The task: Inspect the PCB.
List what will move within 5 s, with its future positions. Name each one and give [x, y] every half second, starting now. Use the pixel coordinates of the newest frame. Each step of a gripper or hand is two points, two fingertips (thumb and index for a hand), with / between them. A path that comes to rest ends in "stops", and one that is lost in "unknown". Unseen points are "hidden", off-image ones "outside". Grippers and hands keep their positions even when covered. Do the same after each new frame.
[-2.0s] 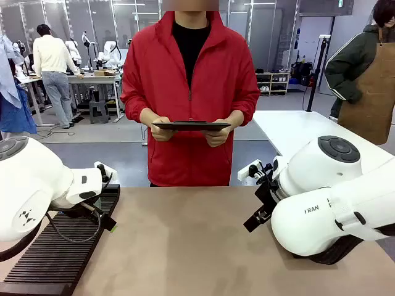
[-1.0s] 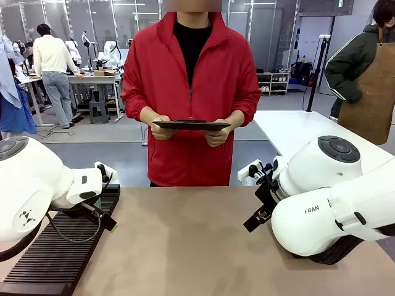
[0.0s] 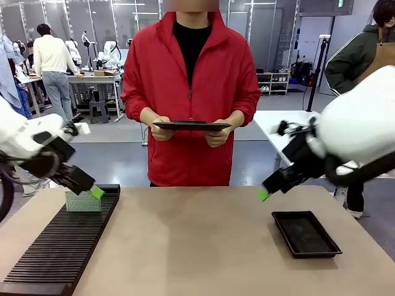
robot's left gripper: [101, 196]/[83, 191] [39, 179]/[36, 187] outside outside outside outside [17, 199]/[9, 186] [28, 196]/[22, 183] [28, 197]/[22, 184] [39, 192]/[42, 175] [47, 185]/[61, 171]
robot's right gripper: [281, 191]/[260, 197] [332, 190]/[324, 178] outside outside outside stops

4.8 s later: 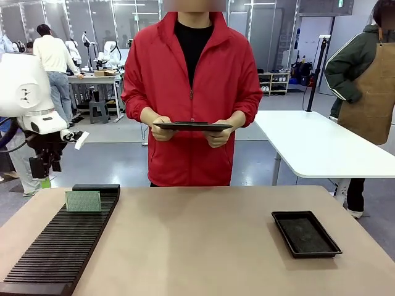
green circuit board: [83, 201] [83, 201] [83, 201] [83, 201] [83, 201] [82, 202] [82, 202] [80, 193] [77, 185] [78, 187] [87, 182]
robot's left gripper: [46, 187]/[58, 172] [49, 189]/[65, 175] [57, 197]/[71, 184] [61, 205]/[74, 192] [65, 210]/[71, 204] [69, 206]/[69, 205] [70, 204]/[70, 204] [68, 197]/[68, 196] [57, 181]/[57, 181] [69, 199]/[69, 199] [70, 198]/[70, 198]

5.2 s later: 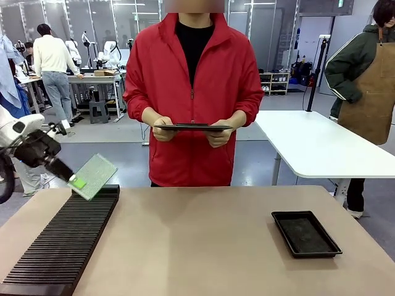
green circuit board: [93, 177] [109, 157] [122, 150] [123, 150] [123, 150] [123, 150] [123, 150] [123, 150] [123, 150] [123, 148] [125, 144]
black clipboard with paper: [193, 127] [193, 127] [193, 127] [193, 126] [196, 124] [200, 123] [199, 121] [196, 119] [194, 120] [194, 126] [194, 132]
pen: hidden hidden hidden hidden [199, 118] [200, 117] [199, 115] [195, 112] [192, 113] [193, 121] [193, 129]
hand on the left: [171, 122]/[178, 132] [171, 122]/[177, 132] [170, 122]/[177, 132] [170, 122]/[176, 131] [158, 124]/[167, 135] [133, 135]/[144, 147] [123, 141]/[129, 155] [124, 144]/[123, 156] [125, 145]/[122, 157] [124, 143]/[122, 156] [127, 139]/[125, 150]
hand on the right: [214, 124]/[204, 133] [214, 124]/[204, 133] [214, 123]/[204, 132] [215, 122]/[205, 131] [217, 122]/[208, 130] [220, 121]/[212, 129] [220, 119]/[210, 127] [218, 115]/[205, 126] [217, 115]/[203, 126] [213, 122]/[206, 129] [213, 127]/[210, 136]
robot's left gripper: [82, 188]/[82, 188] [108, 157]/[108, 157] [120, 153]/[120, 154] [120, 153]/[120, 153] [120, 153]/[120, 153] [120, 153]/[120, 153] [120, 153]/[120, 153] [120, 153]/[120, 153] [120, 153]/[120, 153] [118, 147]/[120, 159] [115, 142]/[119, 164]

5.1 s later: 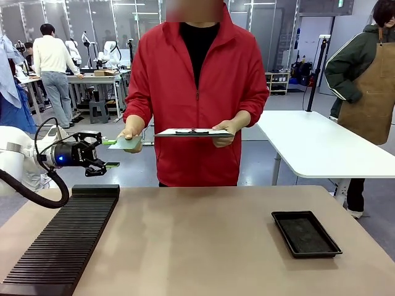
green circuit board: [125, 142] [159, 118] [193, 94] [201, 93] [200, 97] [199, 100] [198, 99] [198, 97] [198, 97] [206, 94] [213, 85]
black clipboard with paper: [194, 133] [197, 131] [199, 129] [198, 128] [197, 129] [197, 130] [197, 130] [197, 131] [200, 133] [206, 132] [215, 132]
pen: [193, 130] [196, 128] [198, 125] [197, 124] [196, 125] [196, 126] [196, 127] [197, 128] [199, 129] [205, 129] [214, 128]
hand on the left: [128, 138]/[125, 149] [156, 114]/[154, 124] [184, 90]/[183, 99] [191, 89]/[190, 98] [188, 92]/[190, 101] [183, 94]/[190, 103] [183, 93]/[187, 102] [183, 93]/[185, 100] [184, 92]/[185, 101] [191, 101]/[196, 101] [201, 96]/[208, 100]
hand on the right: [214, 128]/[211, 137] [214, 127]/[212, 135] [215, 126]/[212, 133] [215, 125]/[211, 131] [215, 125]/[211, 132] [216, 126]/[212, 133] [216, 126]/[213, 134] [217, 127]/[214, 135] [218, 128]/[216, 138] [224, 128]/[222, 137] [231, 128]/[228, 136]
robot's left gripper: [117, 143]/[119, 163] [114, 140]/[118, 166] [114, 140]/[118, 166] [114, 140]/[118, 166] [112, 138]/[116, 165] [44, 149]/[56, 181] outside outside stops

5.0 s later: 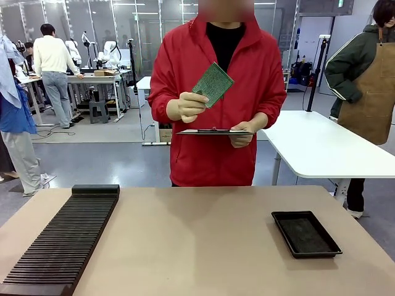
green circuit board: [213, 85] [229, 105] [237, 123] [239, 127] stops
black clipboard with paper: [215, 132] [222, 139] [221, 144] [221, 147] [222, 148] [223, 148] [223, 147] stops
pen: [214, 128] [220, 135] hidden hidden hidden hidden hidden hidden hidden hidden hidden
hand on the left: [201, 96]/[208, 100] [218, 106]/[226, 107] [227, 120]/[236, 120] [231, 125]/[240, 126] [234, 127]/[243, 127] [235, 127]/[244, 127] [235, 126]/[244, 127] [235, 126]/[243, 126] [234, 124]/[242, 125] [233, 120]/[240, 123] [234, 120]/[241, 123]
hand on the right: [231, 128]/[228, 136] [232, 134]/[229, 142] [231, 139]/[227, 148] [234, 141]/[230, 152] [237, 142]/[233, 154] stops
robot's right gripper: outside outside outside [394, 187]/outside [338, 152]/[338, 110] [288, 148]/[285, 109] [257, 144]/[254, 102] [245, 143]/[243, 106] [236, 132]/[236, 116] [235, 125]/[235, 121] [234, 127]/[235, 125]

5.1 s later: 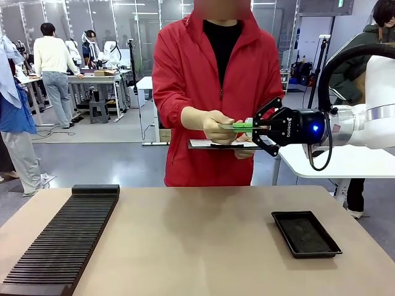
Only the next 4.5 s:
green circuit board: [242, 128] [242, 128] [242, 128] [242, 128] [242, 128] [260, 137] [323, 161] [370, 185] [382, 200] [350, 202]
black clipboard with paper: [226, 145] [225, 145] [220, 146] [218, 146] [216, 146] [215, 144] [213, 140] [212, 139] [209, 141] [198, 144]
pen: hidden hidden [219, 144] [217, 144] [215, 144] [215, 142] [213, 136] [211, 127] [208, 119] [197, 124]
hand on the left: [235, 121]/[241, 123] [235, 120]/[241, 123] [235, 120]/[241, 123] [222, 116]/[232, 130] [209, 113]/[224, 136] [204, 113]/[213, 132] [207, 126]/[213, 131] [209, 126]/[215, 128] [206, 116]/[209, 122] [195, 116]/[198, 125]
hand on the right: [237, 139]/[235, 152] [235, 139]/[233, 152] [231, 141]/[228, 152] [228, 140]/[226, 152] [225, 139]/[223, 151] [226, 137]/[225, 149] [228, 134]/[226, 143] [227, 134]/[226, 143] [225, 135]/[224, 147] [214, 138]/[216, 151]
robot's right gripper: [235, 127]/[235, 125] [235, 126]/[235, 125] [235, 126]/[235, 125] [235, 126]/[235, 125] [235, 126]/[235, 125] [250, 137]/[250, 136] [328, 169]/[328, 168] [388, 201]/[388, 200] [385, 213]/[386, 212] [345, 213]/[345, 212]

